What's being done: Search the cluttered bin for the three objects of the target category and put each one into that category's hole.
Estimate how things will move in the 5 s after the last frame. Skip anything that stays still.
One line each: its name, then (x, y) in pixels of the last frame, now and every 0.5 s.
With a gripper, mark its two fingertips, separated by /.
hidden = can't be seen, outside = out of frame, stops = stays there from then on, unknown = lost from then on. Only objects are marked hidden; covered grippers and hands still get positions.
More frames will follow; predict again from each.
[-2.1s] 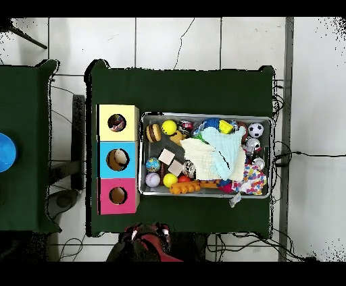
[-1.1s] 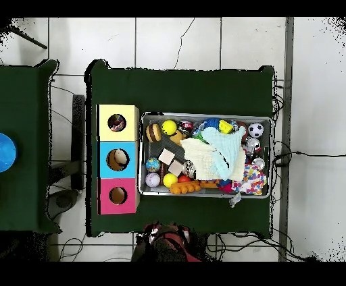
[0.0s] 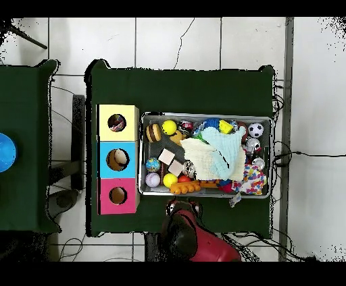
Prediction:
gripper: (181, 197)/(192, 198) (165, 213)/(175, 213) (171, 244)/(183, 244) (189, 243)/(201, 244) (202, 244)/(214, 245) (218, 242)/(229, 243) (227, 241)/(238, 241) (265, 249)/(277, 253) (284, 261)/(296, 265) (260, 241)/(271, 242) (244, 242)/(254, 242)

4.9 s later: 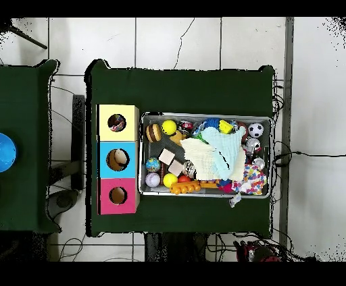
gripper: (245, 241)/(255, 241) (237, 250)/(247, 250) (239, 252)/(248, 252) (243, 254)/(253, 254) (245, 255)/(254, 256) (247, 256)/(255, 258) (257, 261)/(266, 264) (269, 258)/(277, 261) (267, 244)/(276, 246) (258, 233)/(266, 234) (251, 228)/(259, 229)

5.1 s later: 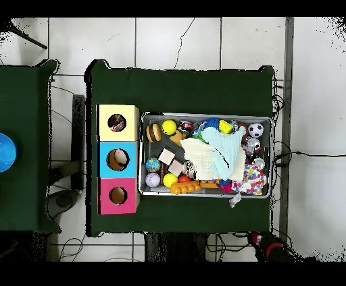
gripper: (251, 228)/(258, 229) (264, 230)/(272, 230) (283, 239)/(294, 239) (280, 243)/(291, 243) (266, 238)/(277, 238) (256, 227)/(267, 226) (255, 206)/(266, 205) (259, 185)/(270, 184) (249, 180)/(260, 179) (237, 176)/(247, 175) (235, 172)/(245, 171)

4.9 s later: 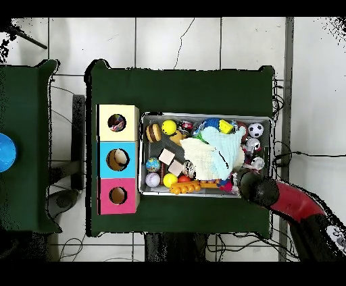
colorful polka-dot cloth: (247, 180) (249, 178) (256, 174) (259, 178) (239, 178) (187, 169) (155, 171) (147, 168) (126, 159) (112, 144) (113, 122)
gripper: (234, 172)/(244, 171) (241, 173)/(246, 172) (254, 173)/(254, 173) (260, 179)/(260, 179) (244, 181)/(244, 181) (190, 171)/(190, 171) (153, 174)/(153, 174) (148, 171)/(148, 171) (131, 163)/(131, 163) (112, 147)/(112, 147) (115, 125)/(115, 125)

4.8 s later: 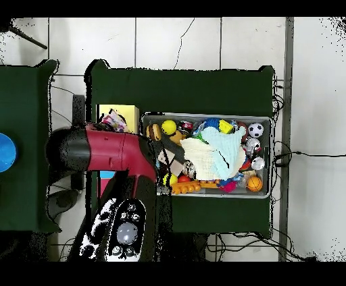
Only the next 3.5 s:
colorful polka-dot cloth: (112, 125) (117, 115) (119, 111) (118, 115) (118, 117) (117, 119) stops
gripper: (114, 128)/(114, 128) (120, 114)/(120, 114) (120, 113)/(120, 113) (118, 122)/(118, 122) (119, 123)/(119, 123) (122, 122)/(122, 122) (124, 118)/(124, 118) (124, 117)/(125, 118)

